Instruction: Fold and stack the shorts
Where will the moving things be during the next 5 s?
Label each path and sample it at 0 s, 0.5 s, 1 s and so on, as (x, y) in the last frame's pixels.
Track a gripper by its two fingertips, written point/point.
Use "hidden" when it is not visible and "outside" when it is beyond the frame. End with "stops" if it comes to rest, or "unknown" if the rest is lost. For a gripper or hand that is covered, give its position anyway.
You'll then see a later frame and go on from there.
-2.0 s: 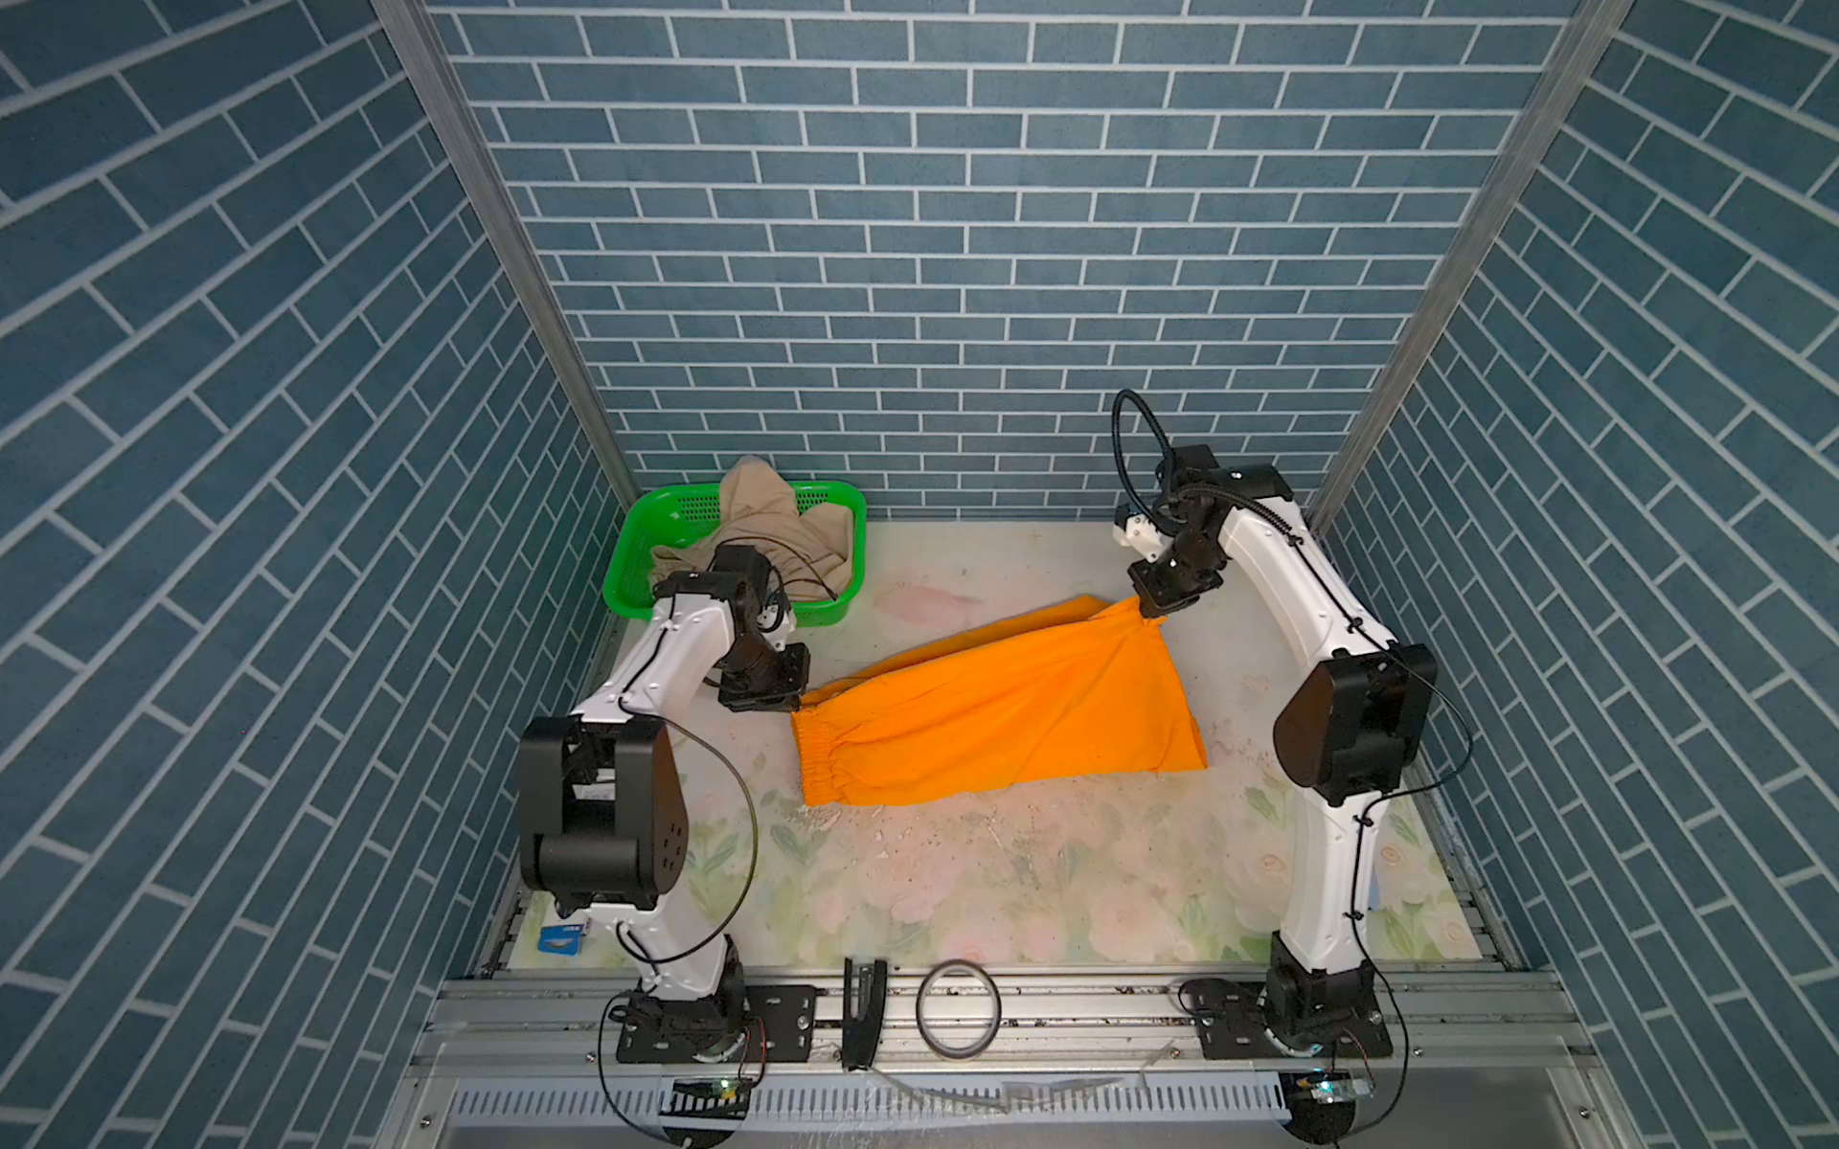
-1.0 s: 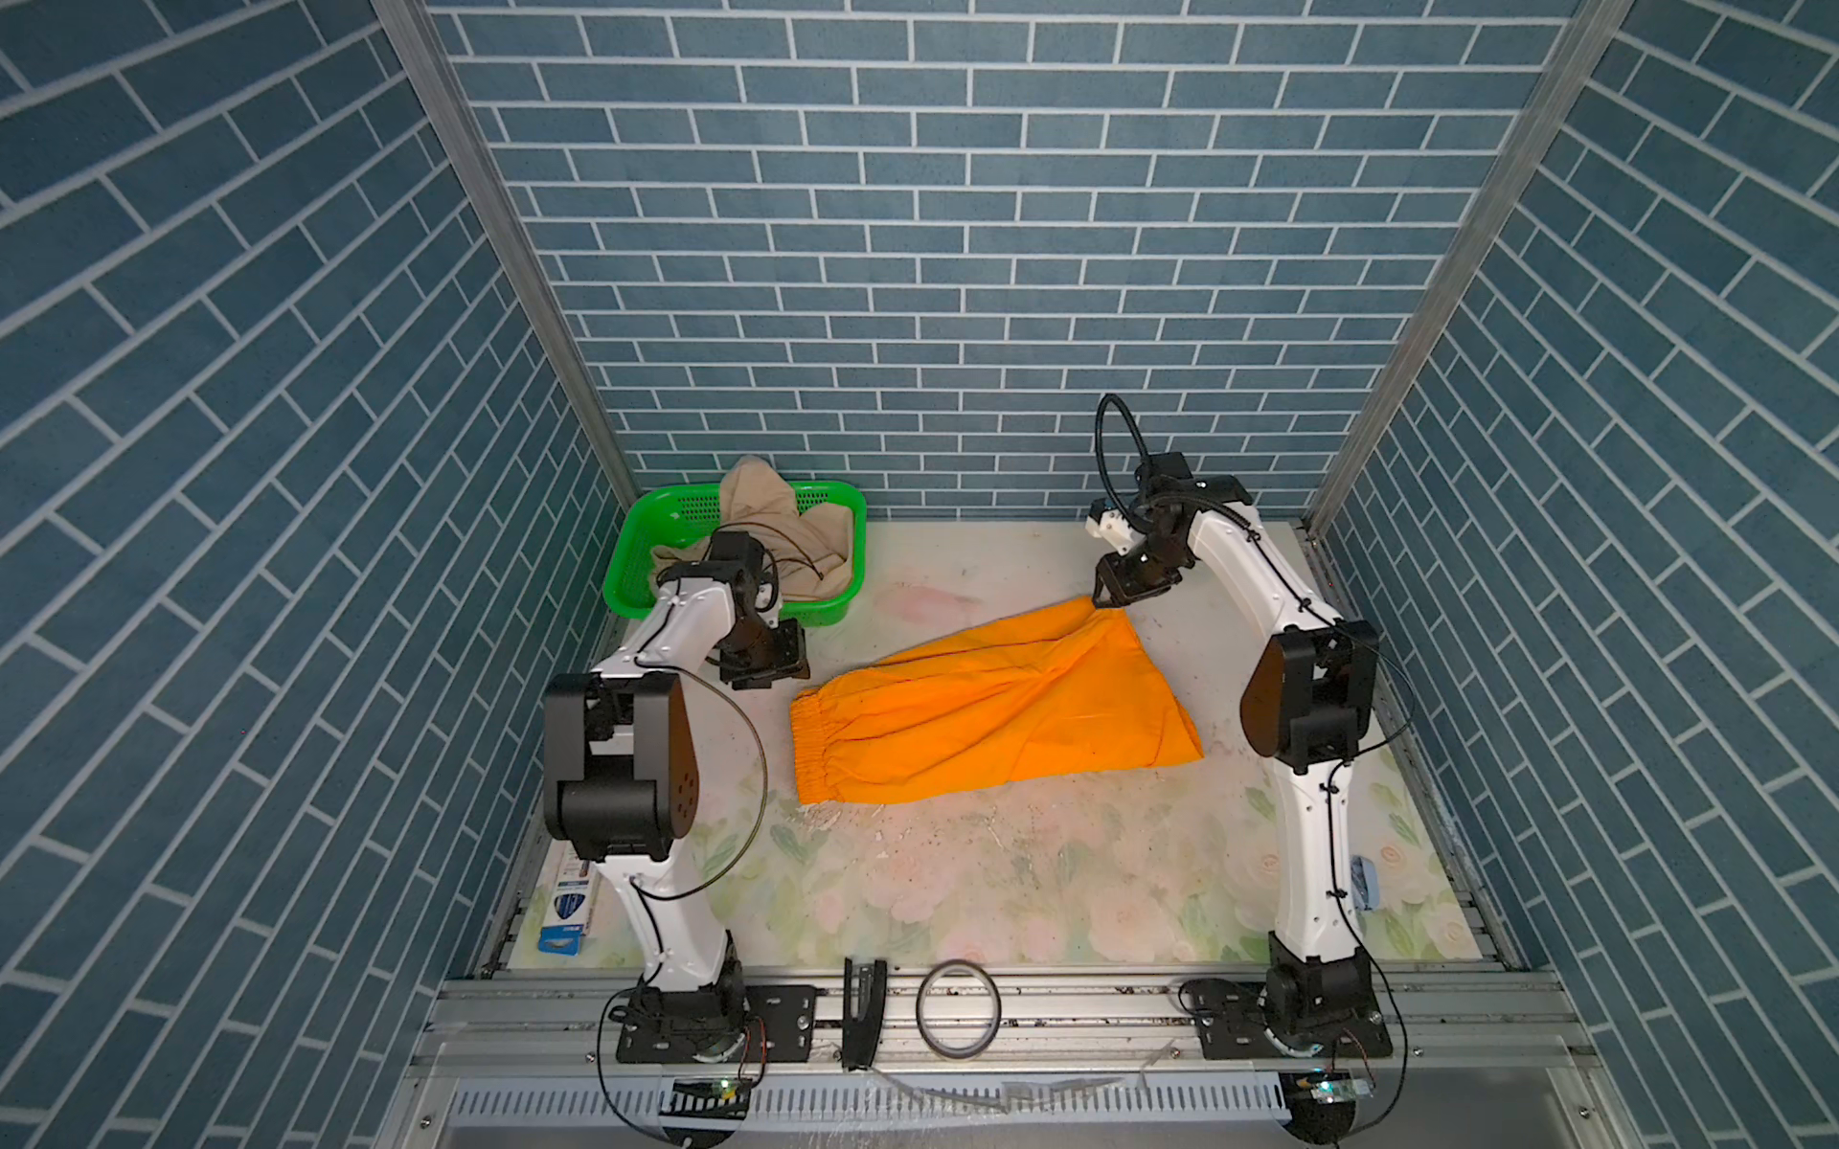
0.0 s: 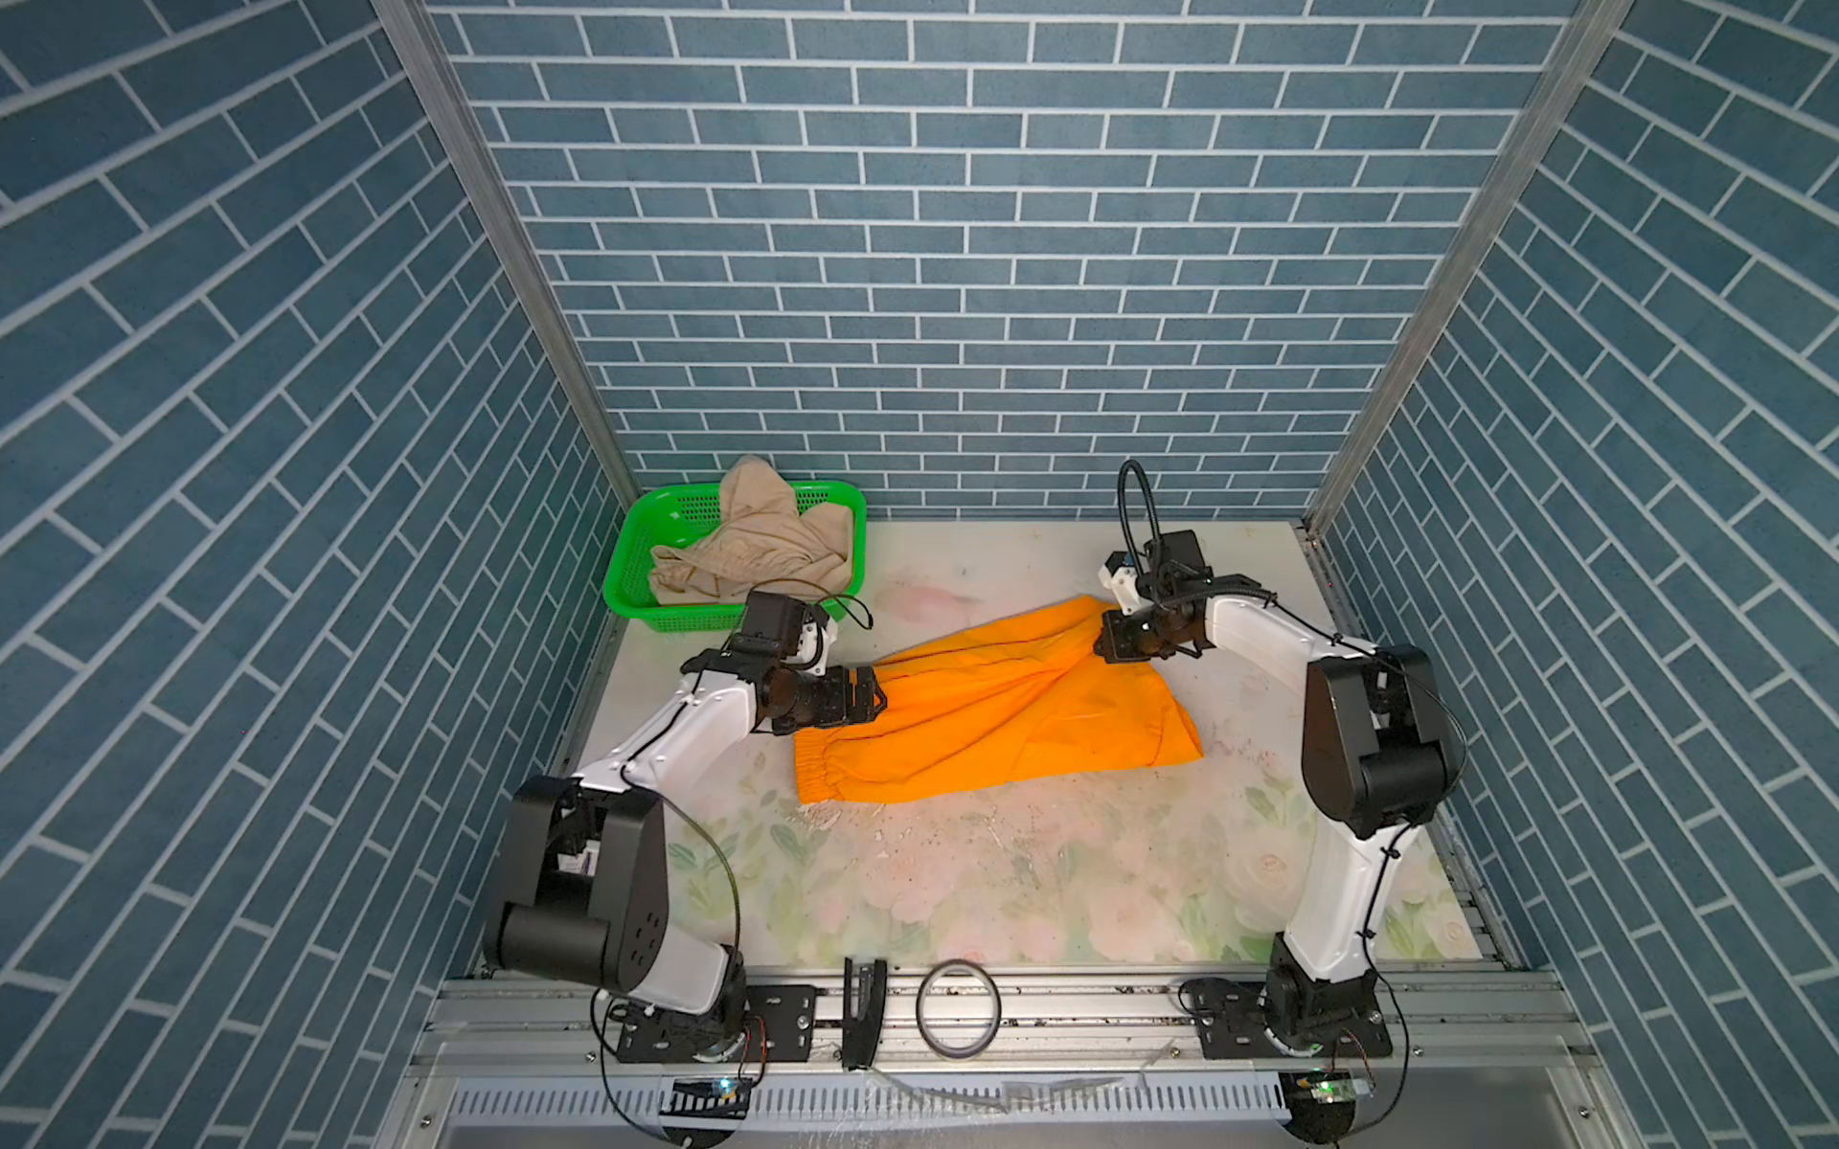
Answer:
robot's left gripper: (823, 714)/(884, 704) (816, 704)/(877, 696) (790, 677)/(856, 667) (771, 777)/(837, 753) (795, 778)/(834, 761) (811, 772)/(827, 765) (785, 772)/(846, 748) (816, 695)/(869, 677) (829, 679)/(882, 667) (816, 670)/(873, 659) (712, 641)/(785, 619)
robot's right gripper: (1097, 651)/(1098, 651) (1082, 624)/(1092, 624) (1130, 627)/(1164, 630) (1159, 736)/(1199, 741) (1148, 728)/(1183, 737) (1162, 733)/(1163, 734) (1187, 731)/(1215, 743) (1131, 648)/(1135, 649) (1102, 630)/(1108, 632) (1124, 606)/(1153, 611) (983, 747)/(1009, 717)

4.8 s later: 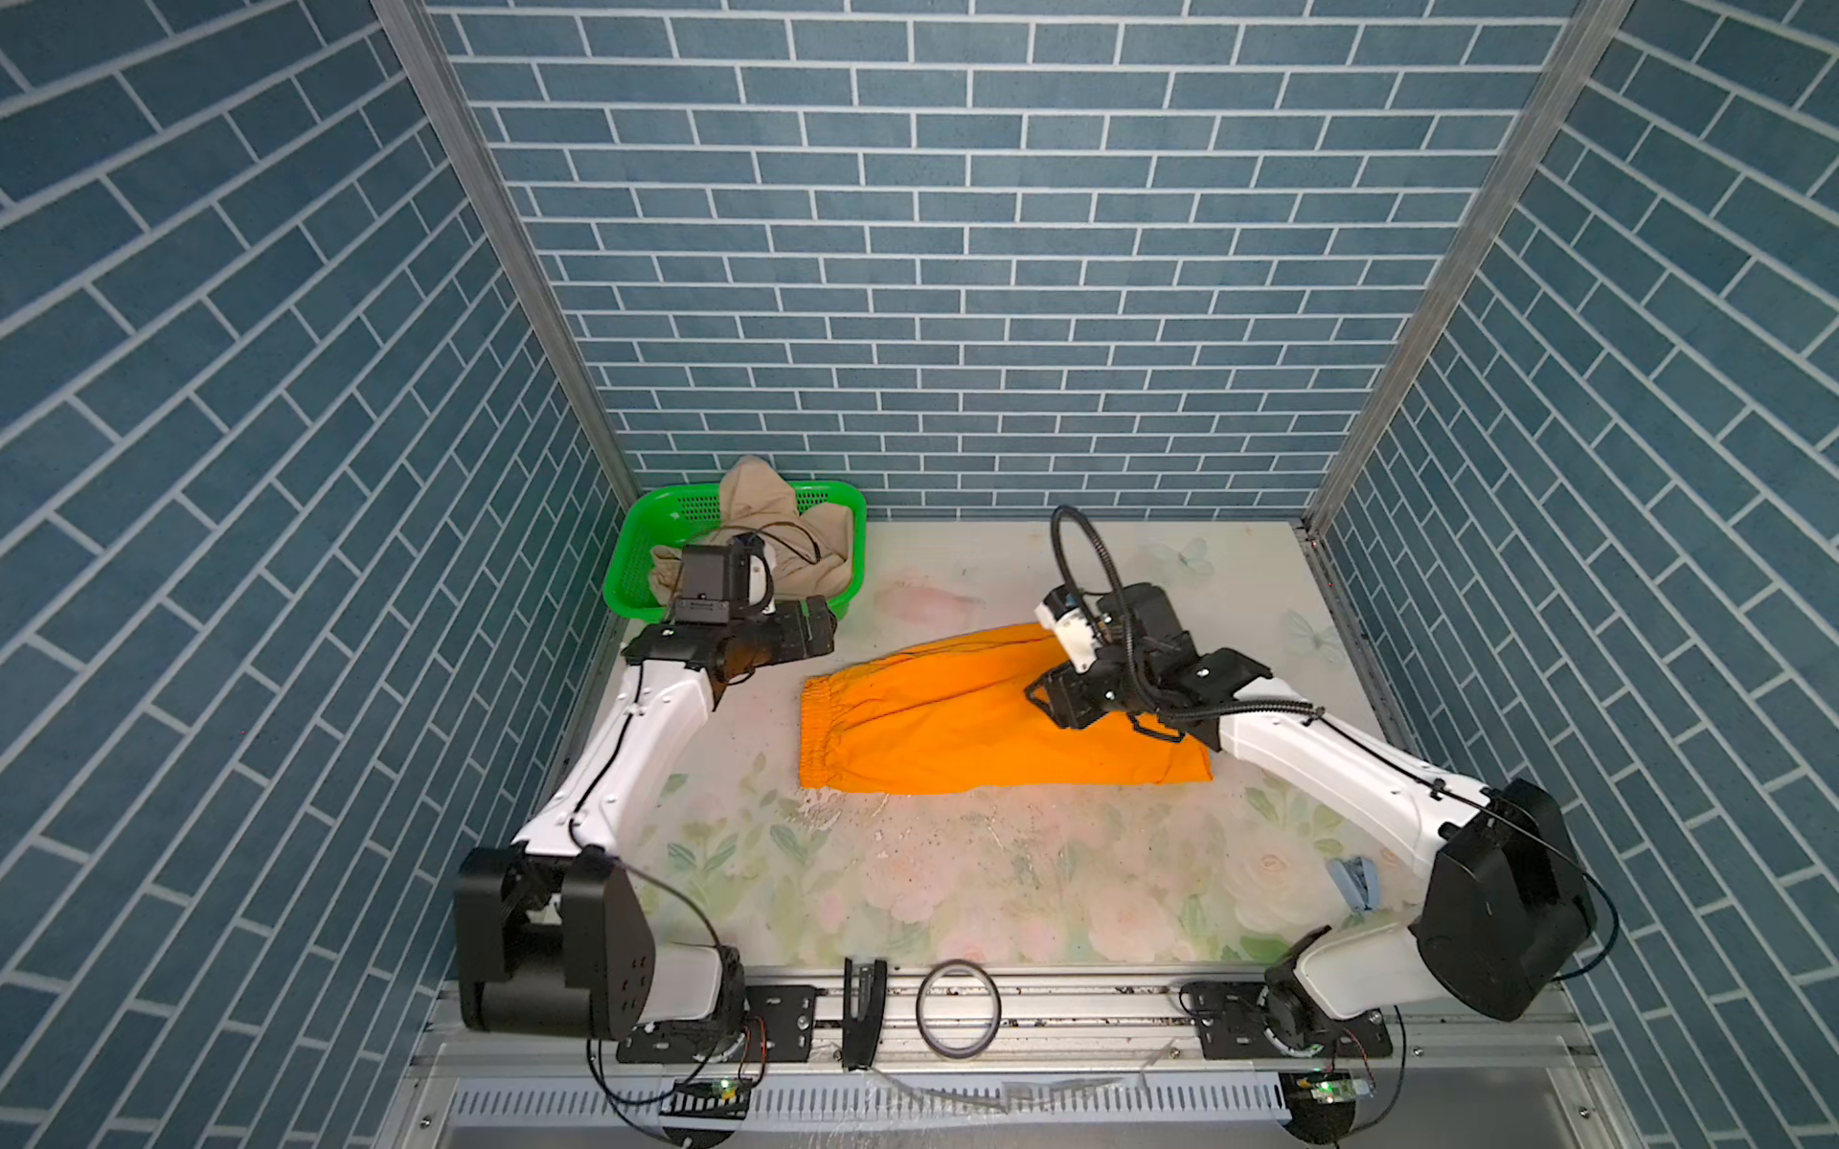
robot's left gripper: (769, 636)/(836, 623) (668, 691)/(745, 662) (658, 735)/(731, 699) (664, 735)/(735, 699) (657, 739)/(728, 700) (689, 746)/(749, 703) (767, 755)/(804, 706) (814, 756)/(851, 712) (841, 724)/(842, 723) (828, 693)/(831, 691) (817, 657)/(821, 656)
robot's right gripper: (1036, 684)/(1066, 668) (880, 780)/(900, 738) (822, 798)/(837, 751) (829, 803)/(837, 755) (832, 777)/(833, 767) (847, 770)/(848, 767) (848, 765)/(849, 763) (843, 761)/(845, 758) (840, 760)/(842, 756) (955, 706)/(963, 698) (955, 782)/(955, 781)

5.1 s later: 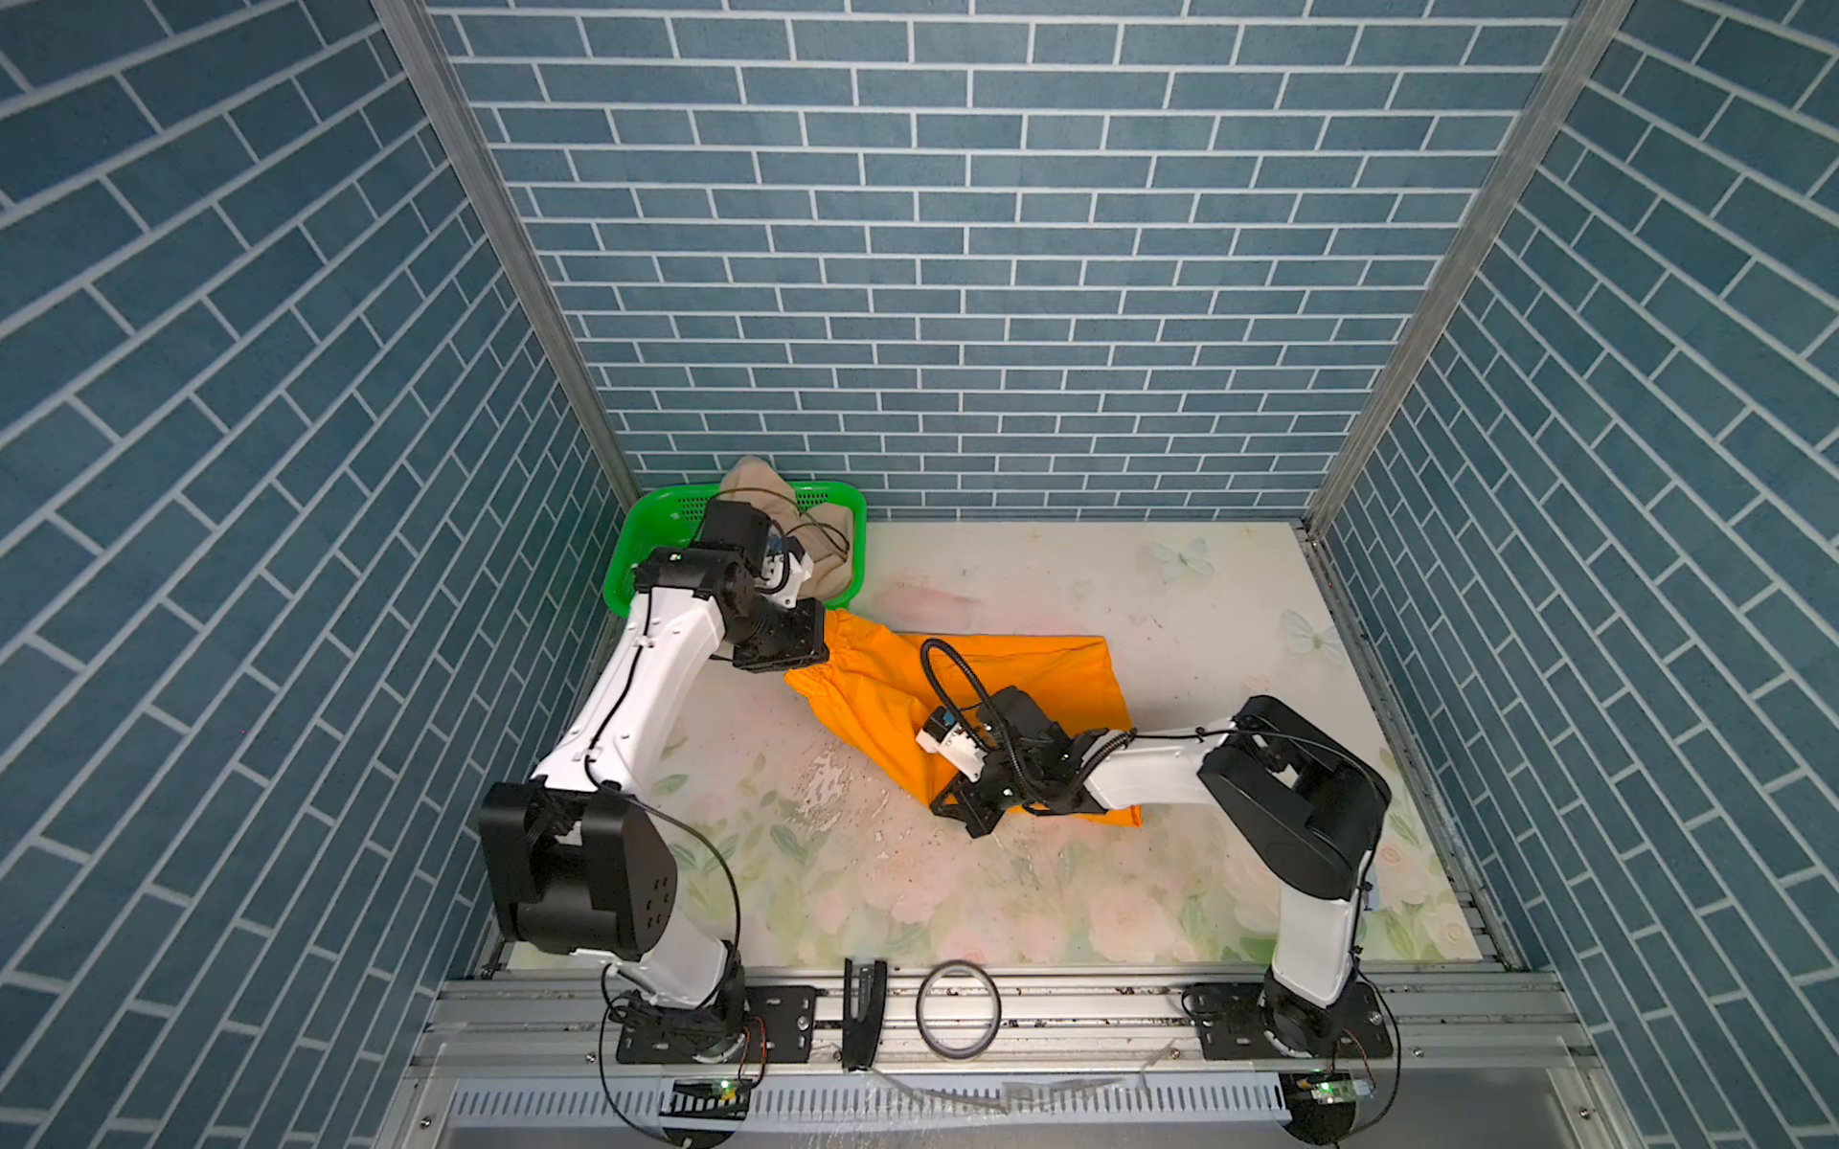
robot's left gripper: (822, 657)/(826, 656) (818, 657)/(822, 657) (816, 646)/(820, 646) (822, 638)/(827, 638) (821, 629)/(825, 630) (859, 611)/(864, 612) (922, 630)/(926, 632) (995, 661)/(999, 662) (1025, 701)/(1070, 719) (951, 615)/(1020, 637) (884, 710)/(951, 724)
robot's right gripper: (937, 804)/(937, 804) (952, 742)/(953, 741) (933, 692)/(933, 691) (936, 696)/(937, 695) (909, 713)/(910, 712) (967, 715)/(968, 714) (1045, 797)/(1046, 797) (1040, 796)/(1041, 796) (1041, 804)/(1053, 801) (1080, 773)/(1107, 766) (1071, 722)/(1111, 724)

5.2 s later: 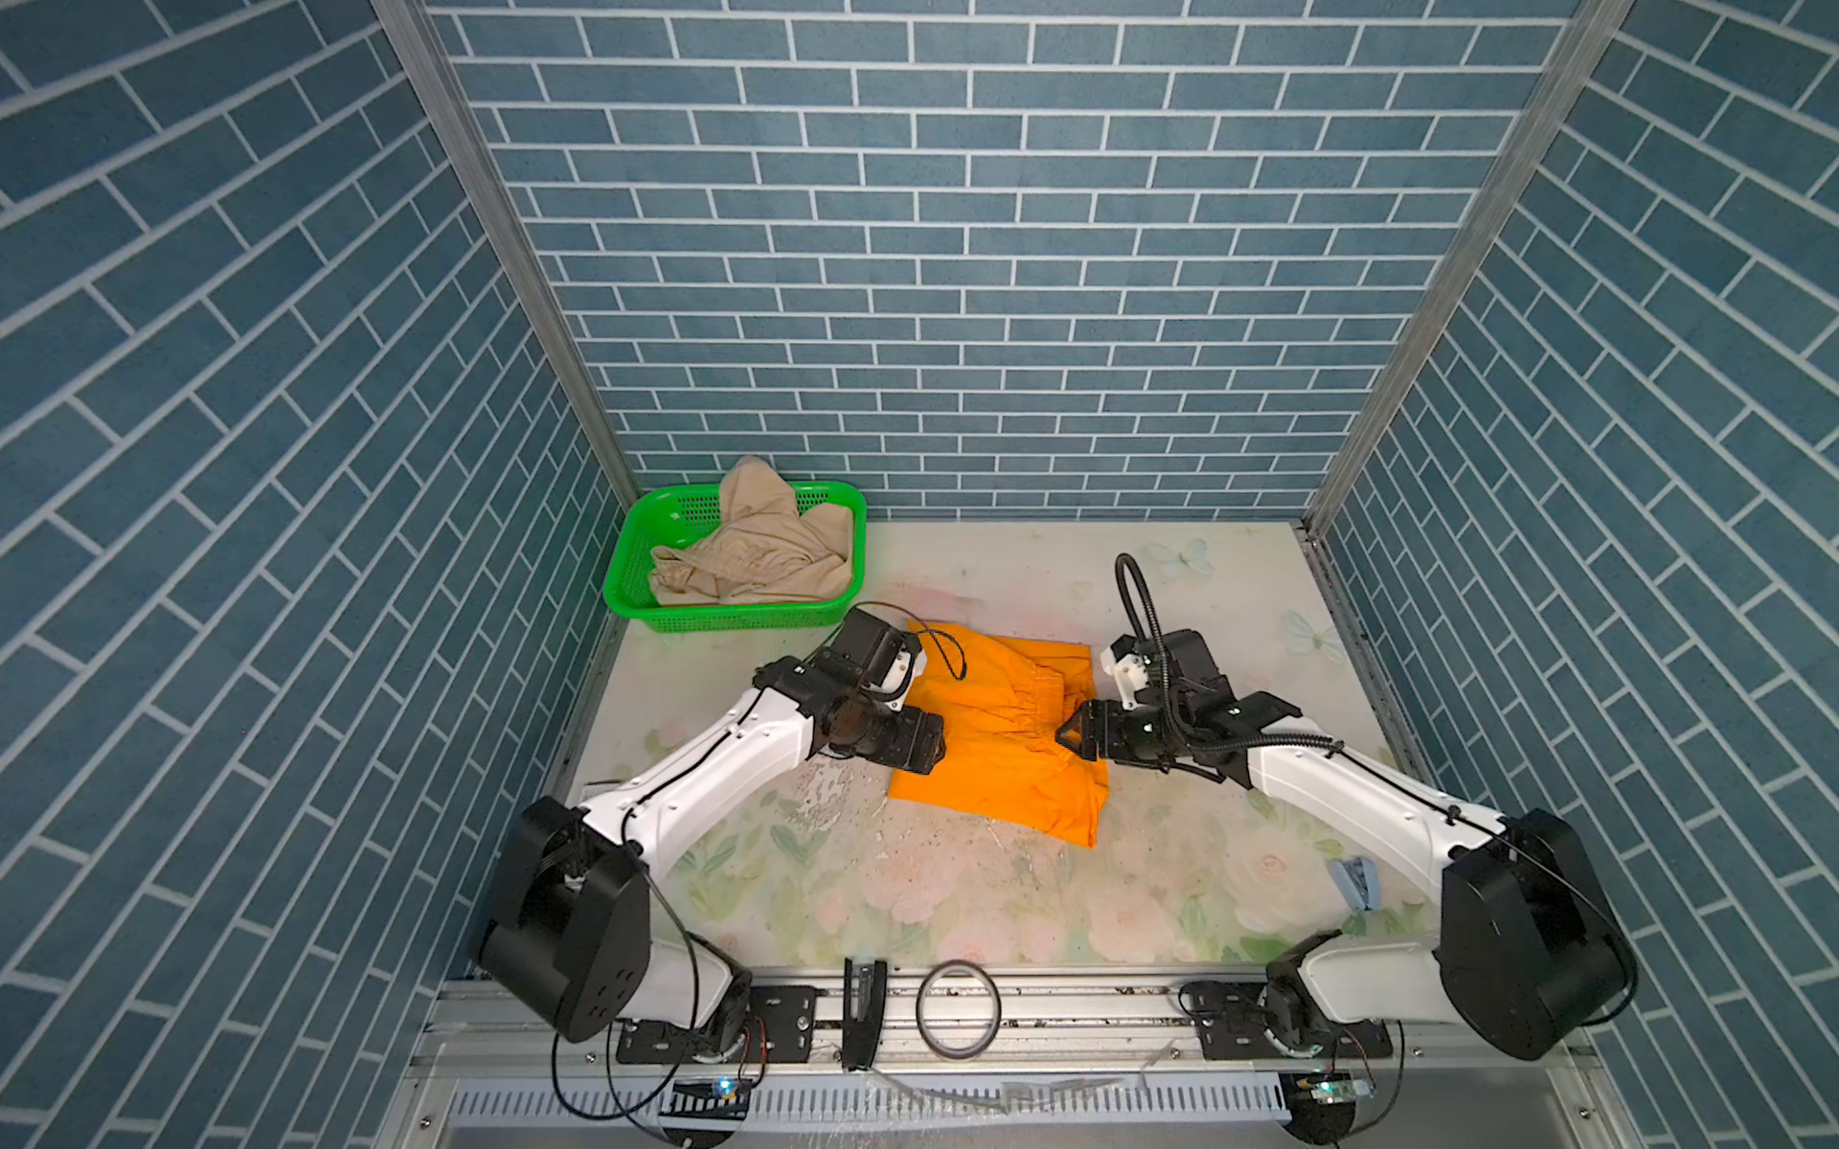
orange shorts: (997, 732) (1000, 732) (1002, 732) (1010, 733) (1015, 736) (1016, 738) (1017, 741) (1017, 741) (1017, 741) (1023, 738) (1048, 725)
robot's left gripper: (885, 739)/(944, 752) (1001, 796)/(1001, 796) (1033, 818)/(1034, 819) (1026, 821)/(1027, 821) (980, 802)/(1021, 820) (930, 706)/(976, 719) (950, 728)/(978, 735) (850, 633)/(923, 645) (755, 724)/(834, 721) (756, 743)/(834, 738) (764, 748)/(841, 743)
robot's right gripper: (1060, 735)/(1100, 742) (1052, 738)/(1086, 749) (1064, 728)/(1065, 729) (1084, 798)/(1086, 800) (1091, 744)/(1121, 752) (1036, 714)/(1067, 716) (1039, 729)/(1076, 730) (1015, 691)/(1047, 658) (973, 756)/(994, 696) (985, 770)/(1002, 714) (1008, 727)/(1040, 688)

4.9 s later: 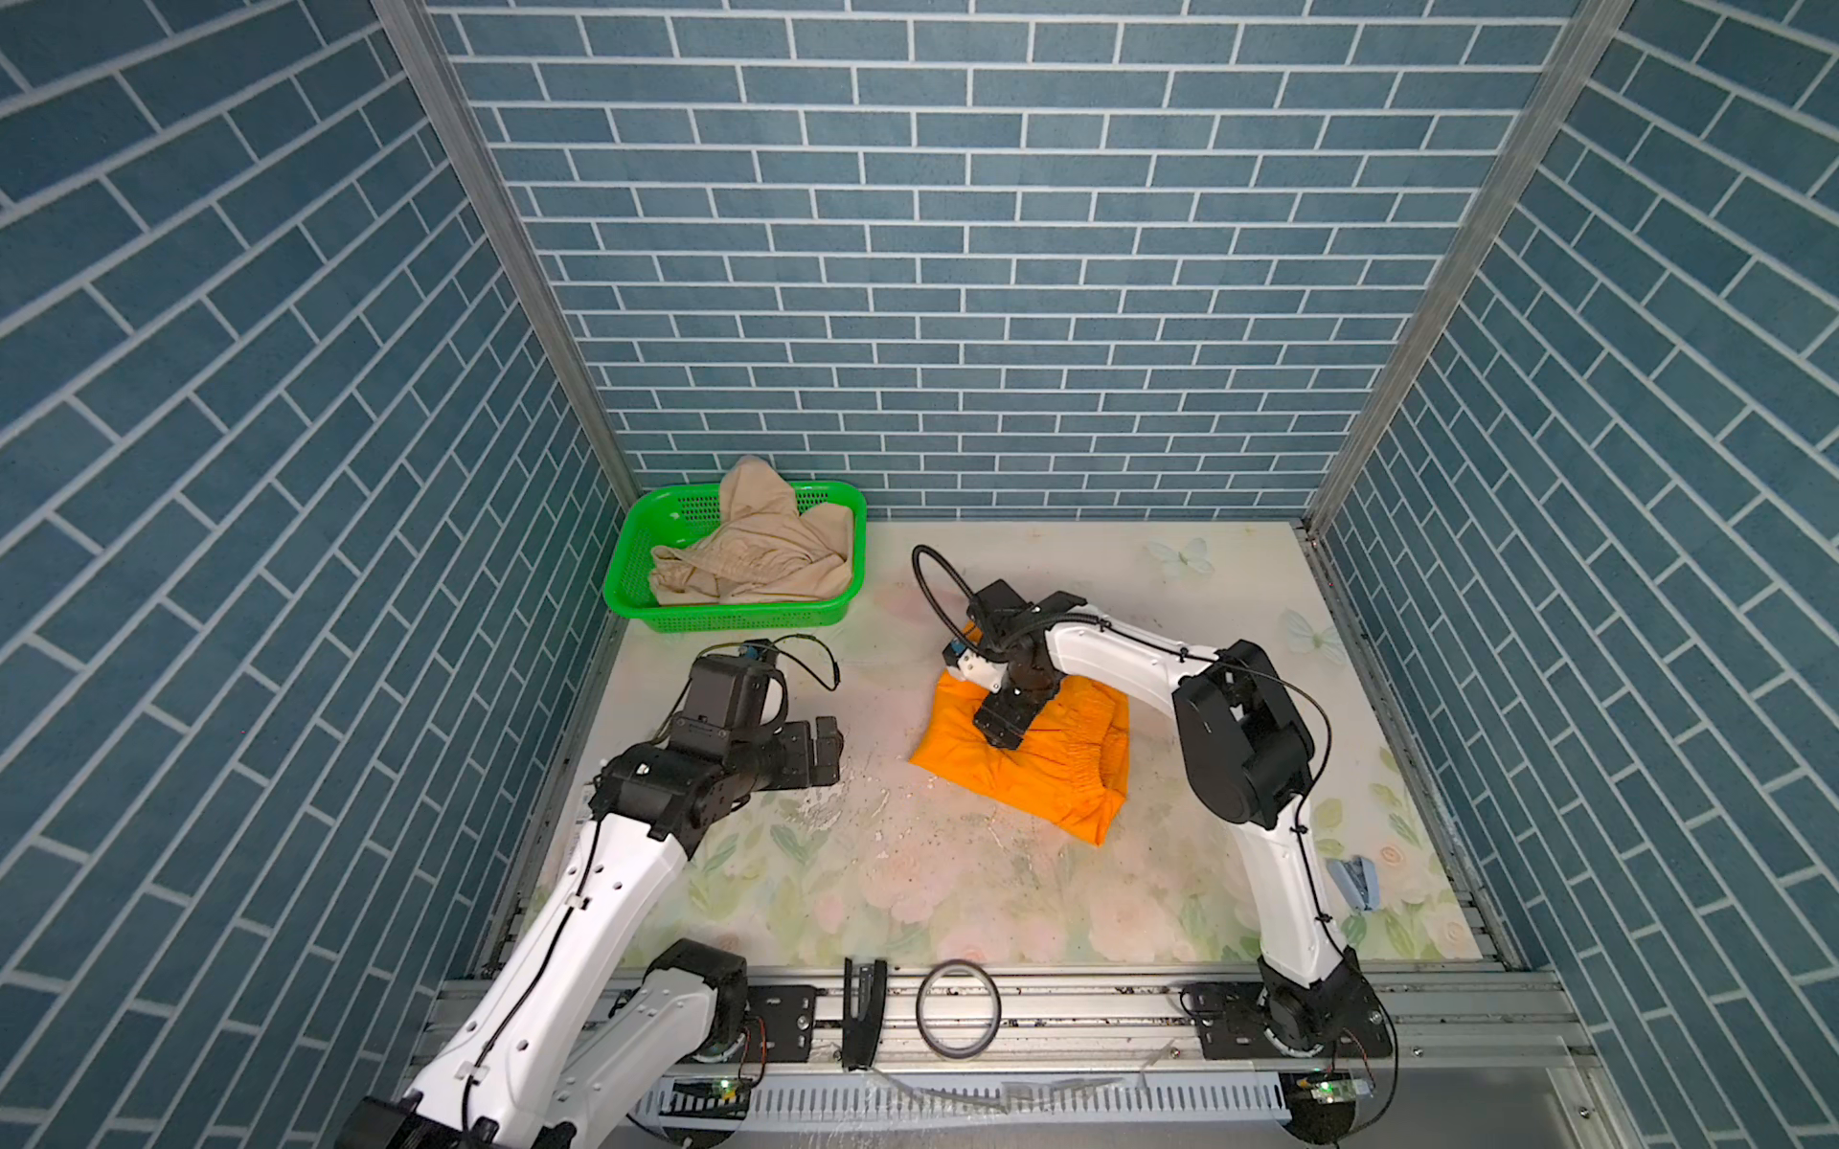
orange shorts: (1029, 735) (1172, 655) (1192, 643) (1192, 643) (1209, 619) (1236, 597) stops
robot's left gripper: (763, 748)/(840, 743) (771, 751)/(847, 745) (772, 752)/(847, 745) (782, 754)/(855, 746) (785, 760)/(857, 752) (774, 751)/(849, 743) (745, 644)/(828, 641) (740, 563)/(819, 566) (735, 542)/(805, 546) (735, 556)/(797, 557) (742, 579)/(800, 577)
robot's right gripper: (996, 743)/(1025, 700) (1126, 639)/(1172, 617) (1147, 605)/(1206, 588) (1166, 666)/(1228, 659) (1173, 643)/(1233, 639) (1200, 615)/(1258, 609) (1192, 560)/(1256, 558) (1055, 702)/(1098, 675) (1048, 730)/(1089, 702) (1039, 728)/(1080, 707) (1026, 718)/(1068, 702)

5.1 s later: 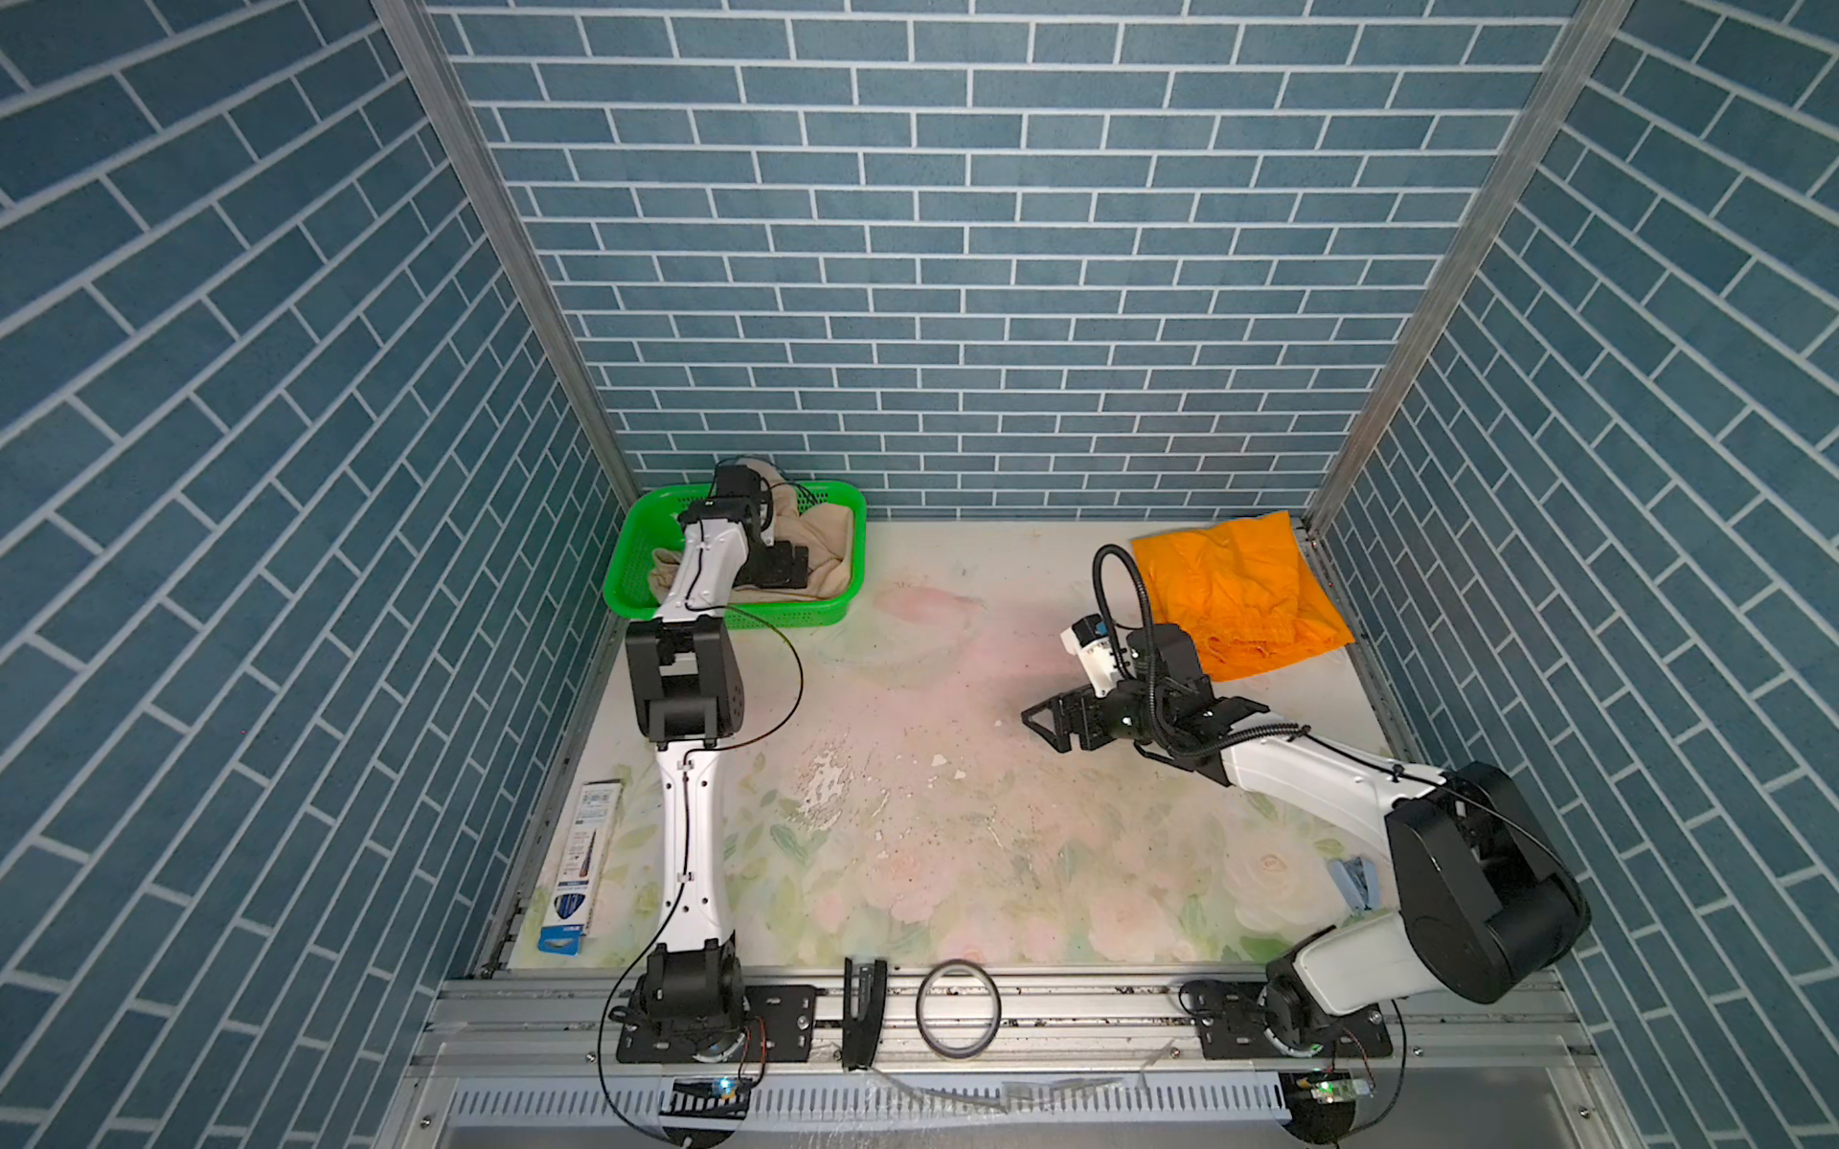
beige shorts: (759, 546) (763, 543) (776, 530) (856, 507) (967, 595) (997, 681) stops
green plastic basket: (739, 554) (739, 554) (739, 554) (739, 554) (739, 554) (739, 554) (739, 554) (739, 554) (750, 552) (762, 549) (785, 603)
robot's left gripper: (743, 582)/(801, 580) (767, 581)/(771, 580) (760, 532)/(765, 531) (849, 459)/(854, 460) (941, 577)/(946, 578) (930, 617)/(985, 629) (787, 612)/(851, 592) (731, 633)/(781, 592) (744, 606)/(784, 573) (740, 633)/(760, 620) (698, 656)/(708, 650)
robot's right gripper: (1024, 717)/(1066, 702) (1013, 708)/(1054, 695) (1011, 705)/(1053, 694) (1017, 682)/(1061, 669) (1059, 684)/(1114, 673) (1108, 721)/(1172, 713) (1067, 727)/(1122, 714) (1058, 733)/(1110, 719) (1056, 734)/(1107, 719) stops

